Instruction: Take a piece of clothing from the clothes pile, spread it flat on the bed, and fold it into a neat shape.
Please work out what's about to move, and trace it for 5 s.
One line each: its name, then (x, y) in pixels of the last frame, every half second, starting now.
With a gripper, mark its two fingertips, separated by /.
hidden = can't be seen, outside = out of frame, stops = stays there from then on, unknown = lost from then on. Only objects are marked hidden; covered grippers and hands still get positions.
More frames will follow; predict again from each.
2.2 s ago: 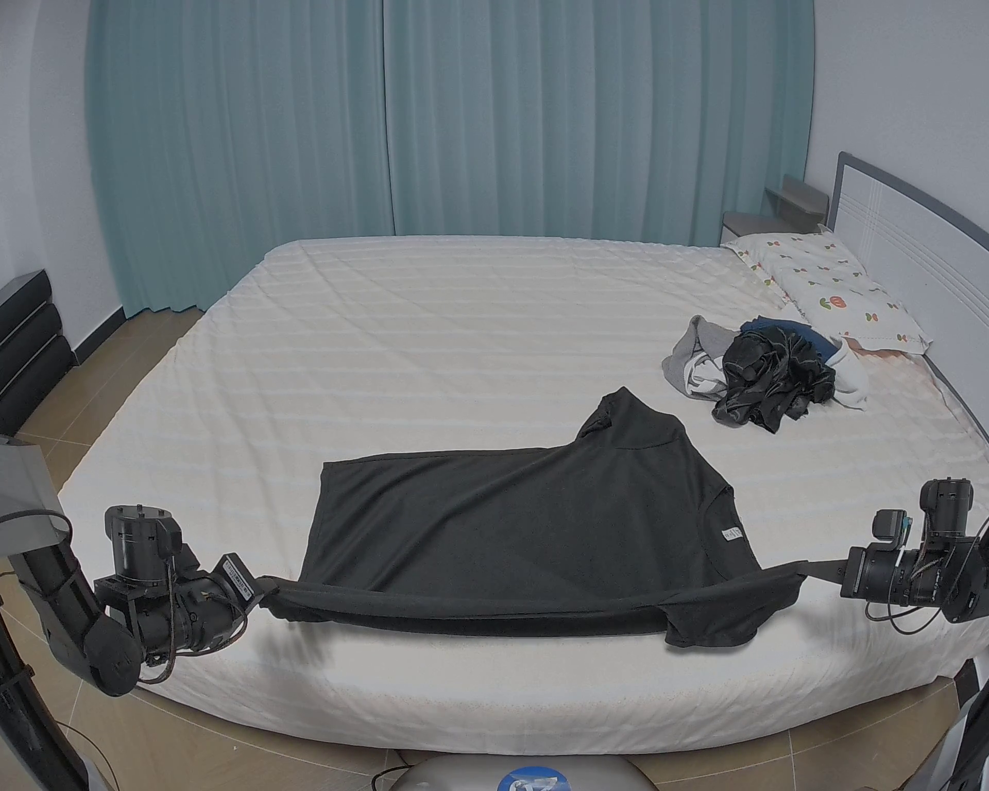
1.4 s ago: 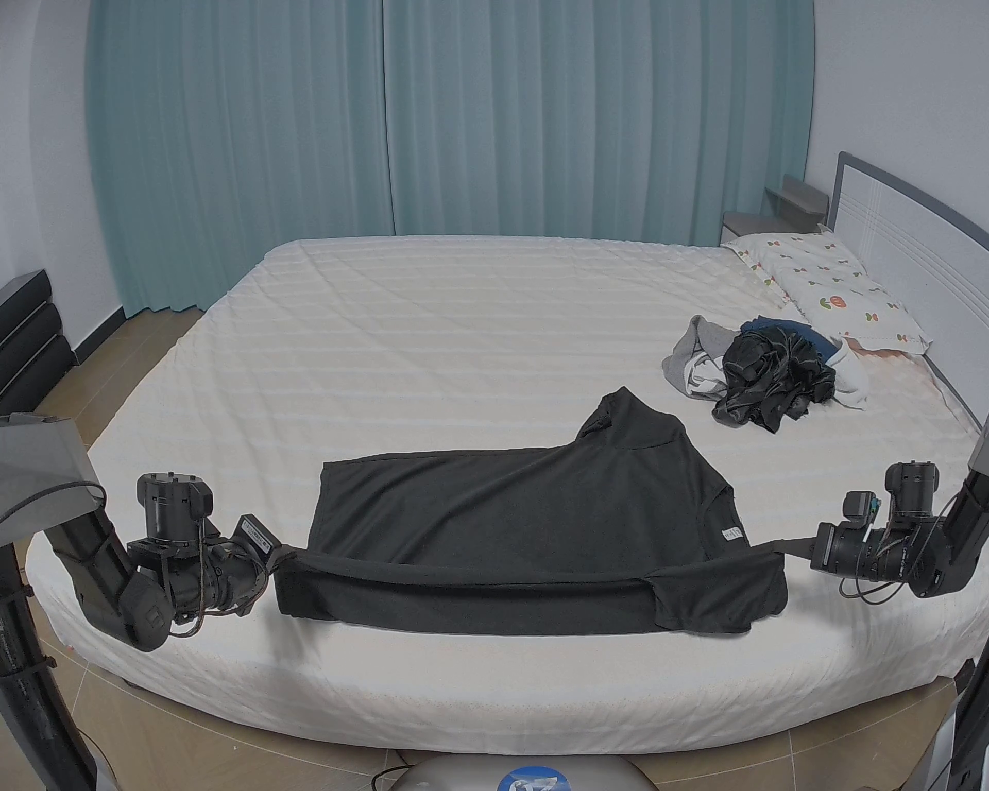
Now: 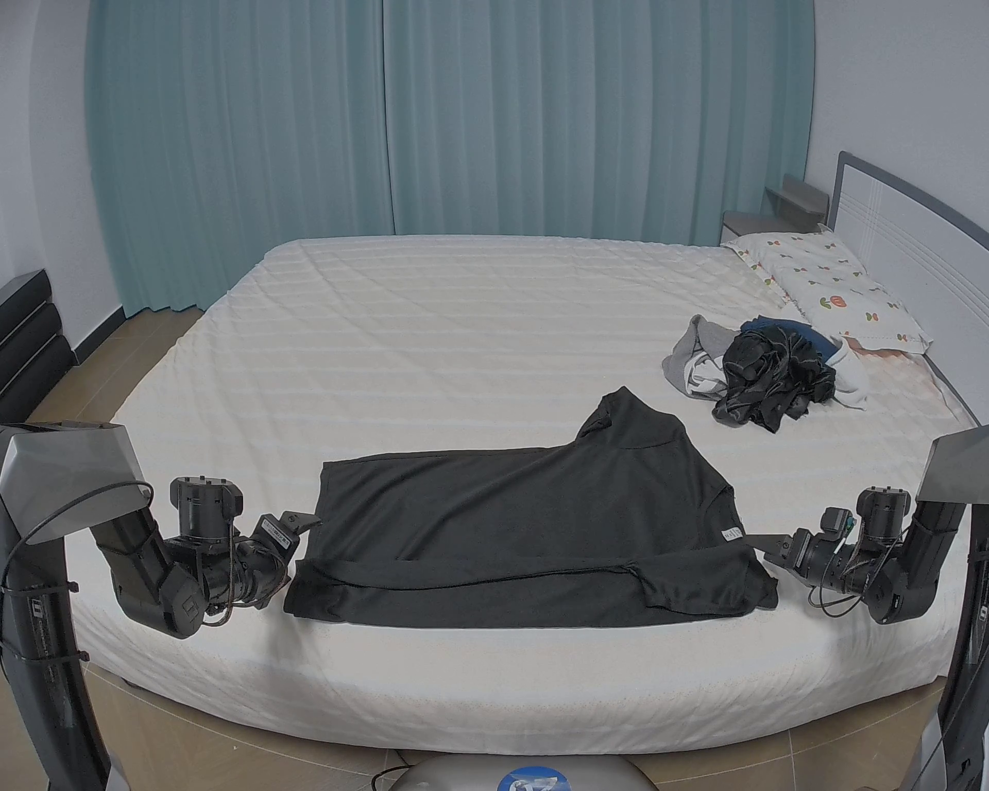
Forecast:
black T-shirt: (544, 533) (544, 533) (544, 533) (544, 533) (544, 533) (544, 533) (549, 533) (569, 536) (589, 539) (584, 539) (564, 541)
robot's left gripper: (287, 574)/(316, 519) (271, 569)/(292, 509) (267, 584)/(285, 521) (268, 586)/(287, 524) (269, 588)/(289, 526) (270, 588)/(289, 525) (270, 587)/(288, 524) (269, 586)/(288, 523) (291, 598)/(314, 535) (319, 601)/(345, 538) (327, 583)/(361, 524)
robot's right gripper: (747, 532)/(770, 551) (758, 500)/(781, 526) (664, 520)/(709, 546) (580, 529)/(634, 561) (558, 551)/(615, 579) (548, 555)/(606, 583) (554, 551)/(613, 578) (614, 540)/(668, 573) (706, 521)/(745, 562) (737, 526)/(770, 569) (737, 531)/(770, 574)

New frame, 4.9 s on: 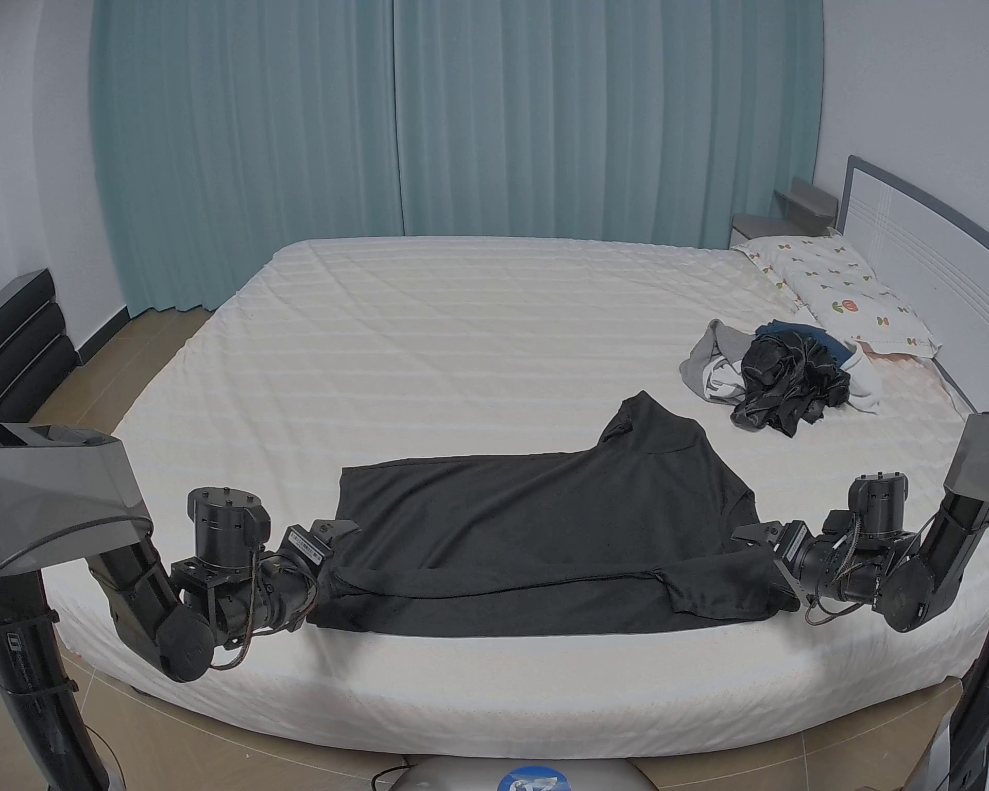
robot's left gripper: (325, 586)/(357, 525) (340, 591)/(387, 542) (357, 595)/(406, 548) (348, 565)/(393, 515) (340, 547)/(382, 496) (313, 547)/(347, 491) (309, 577)/(348, 527) (314, 580)/(358, 541) (318, 587)/(326, 583) (310, 599)/(313, 598) (278, 598)/(327, 564)

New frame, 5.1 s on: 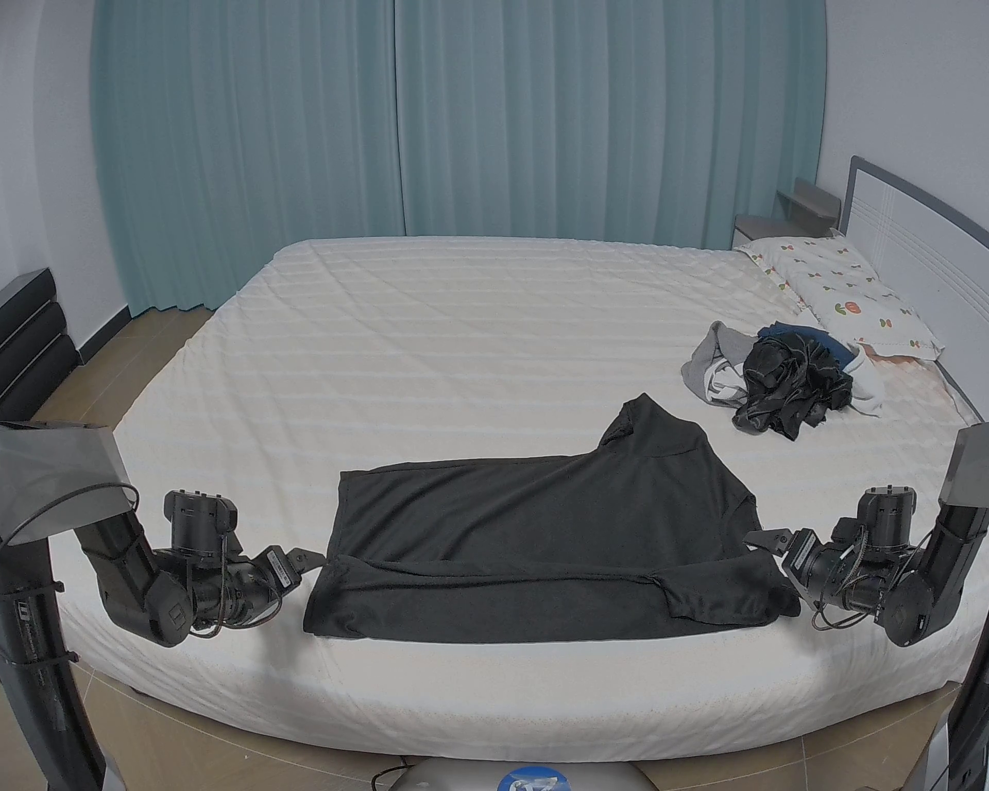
black T-shirt: (564, 545) (564, 545) (564, 545) (564, 545) (564, 545) (564, 546) (564, 547) (564, 549) (564, 557) (562, 571) (561, 578)
robot's left gripper: (275, 592)/(322, 554) (286, 616)/(327, 563) (326, 646)/(370, 592) (328, 643)/(378, 598) (338, 614)/(345, 608) (333, 609)/(336, 606) (332, 609)/(335, 606) (321, 608)/(323, 605) (309, 622)/(312, 620) (307, 651)/(311, 649) (277, 673)/(340, 647)
robot's right gripper: (751, 531)/(782, 572) (745, 548)/(778, 589) (748, 571)/(781, 614) (745, 584)/(780, 627) (737, 598)/(775, 639) (713, 582)/(752, 622) (734, 596)/(737, 599) (746, 604)/(749, 606) (755, 621)/(758, 624) (753, 640)/(756, 642) (736, 621)/(785, 647)

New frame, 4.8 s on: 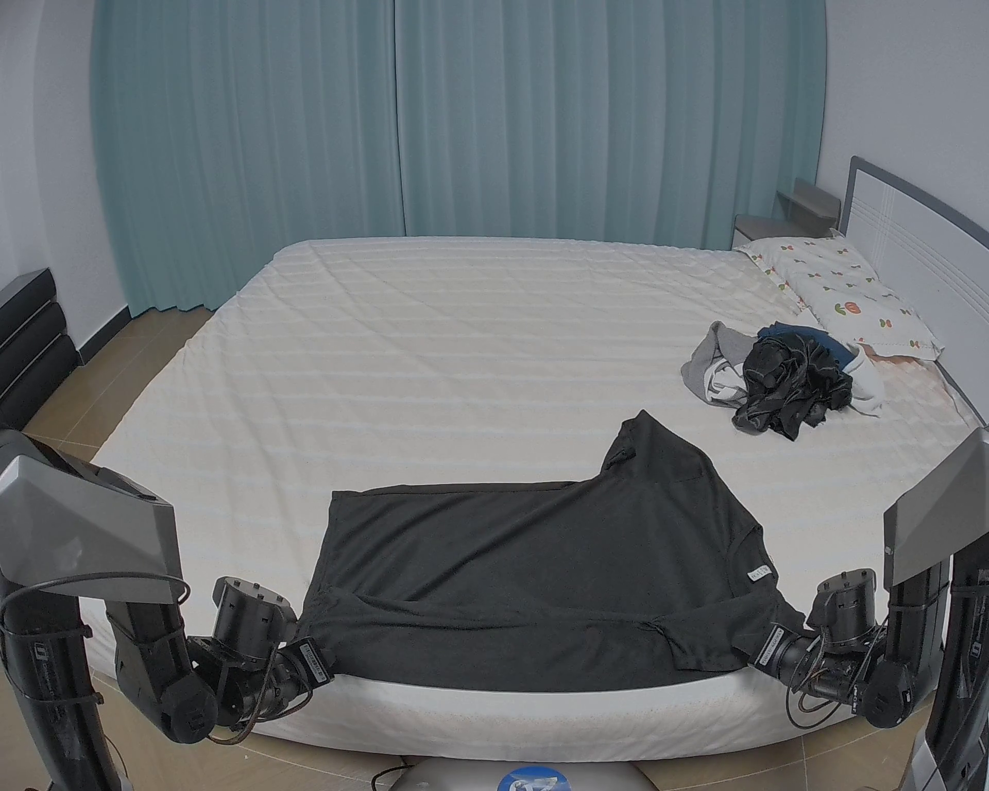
robot's left gripper: (290, 672)/(336, 653) (253, 640)/(311, 607) (271, 621)/(313, 574) (272, 628)/(313, 581) (272, 633)/(313, 586) (272, 634)/(313, 587) (271, 634)/(312, 587) (265, 631)/(305, 583) (265, 628)/(302, 578) (272, 624)/(304, 569) (275, 623)/(306, 567)
robot's right gripper: (736, 632)/(771, 652) (762, 595)/(809, 622) (742, 573)/(786, 593) (739, 560)/(776, 581) (744, 562)/(779, 584) (760, 579)/(763, 581) (773, 570)/(774, 571) (779, 569)/(780, 570) (763, 556)/(793, 582) (784, 507)/(801, 552) (794, 493)/(810, 539)

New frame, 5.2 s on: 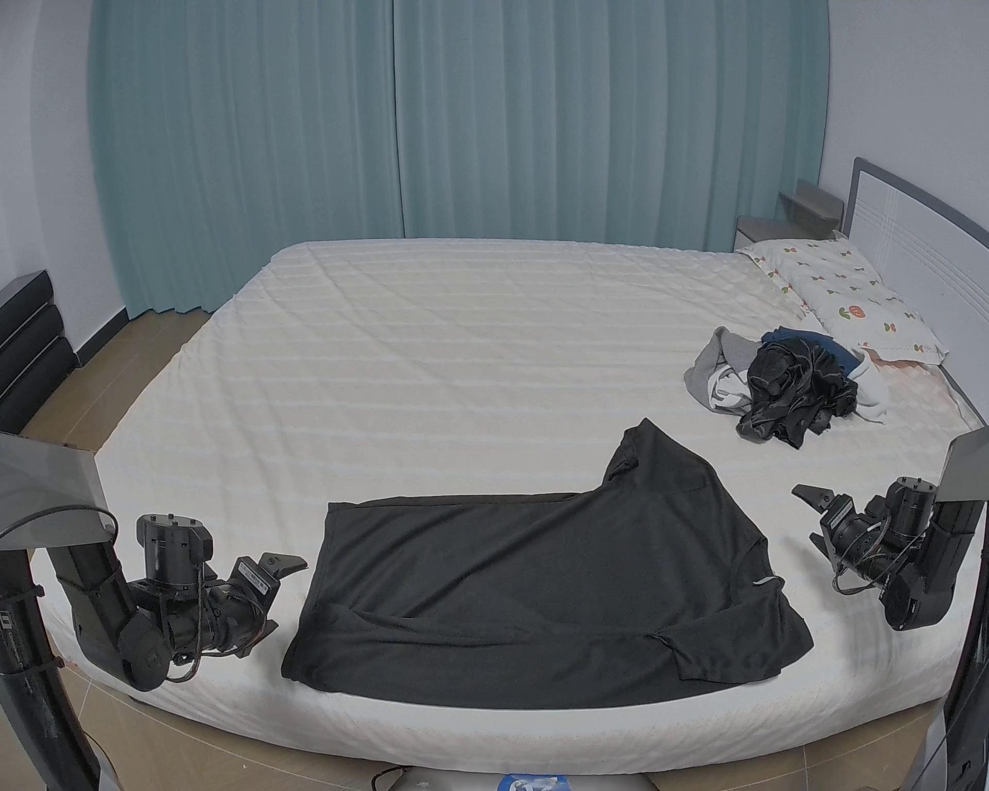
black T-shirt: (562, 590) (562, 593) (562, 595) (562, 598) (563, 610) (562, 605) (560, 592) (555, 583) (545, 585) (538, 587) (538, 587)
robot's left gripper: (276, 620)/(304, 562) (275, 620)/(303, 561) (273, 619)/(301, 560) (274, 619)/(302, 561) (275, 621)/(303, 563) (276, 622)/(304, 564) (276, 622)/(304, 564) (276, 618)/(304, 560) (277, 613)/(305, 555) (272, 602)/(295, 541) (269, 597)/(293, 536)
robot's right gripper: (799, 488)/(815, 533) (795, 493)/(812, 539) (794, 495)/(810, 541) (791, 497)/(808, 542) (790, 498)/(807, 543) (788, 500)/(805, 545) (788, 500)/(805, 545) (787, 501)/(804, 546) (784, 503)/(802, 547) stops

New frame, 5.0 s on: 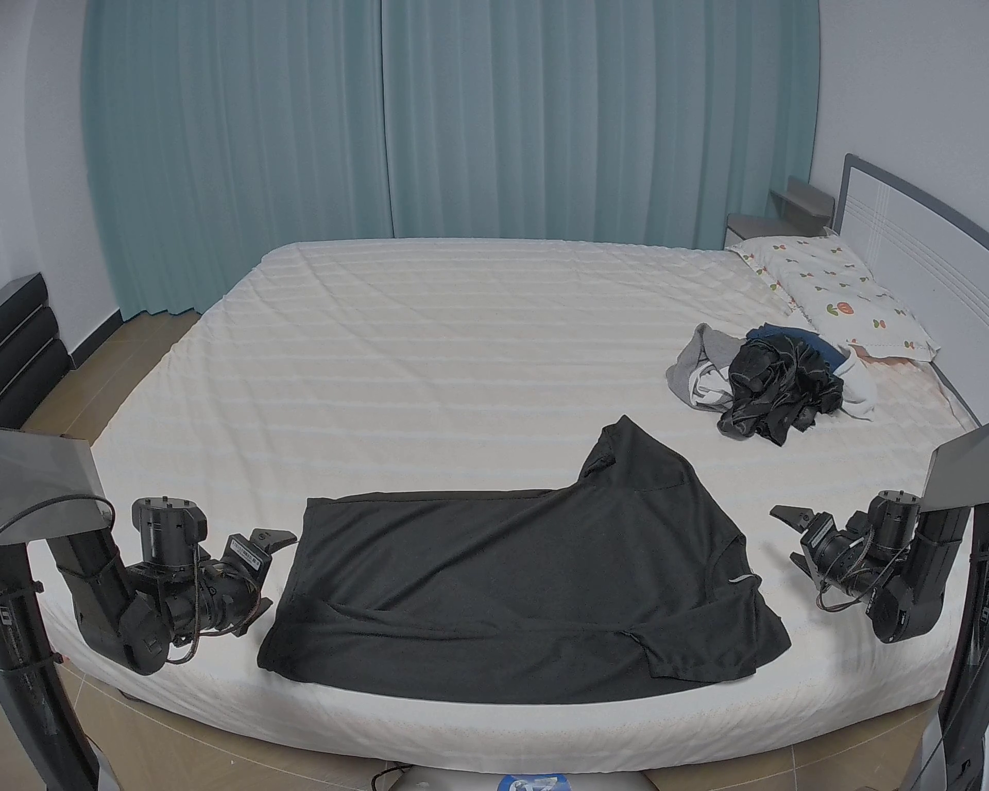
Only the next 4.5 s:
robot's left gripper: (269, 597)/(293, 536) (269, 575)/(292, 513) (282, 527)/(317, 479) (297, 517)/(340, 482) (298, 520)/(341, 486) (315, 510)/(318, 508) (298, 494)/(301, 491) stops
robot's right gripper: (778, 506)/(796, 551) (777, 508)/(795, 552) (776, 508)/(795, 553) (774, 510)/(793, 554) (773, 512)/(791, 555) (770, 511)/(790, 554) (729, 503)/(758, 540) (684, 447)/(726, 473) (656, 462)/(699, 481) (690, 466)/(692, 467)

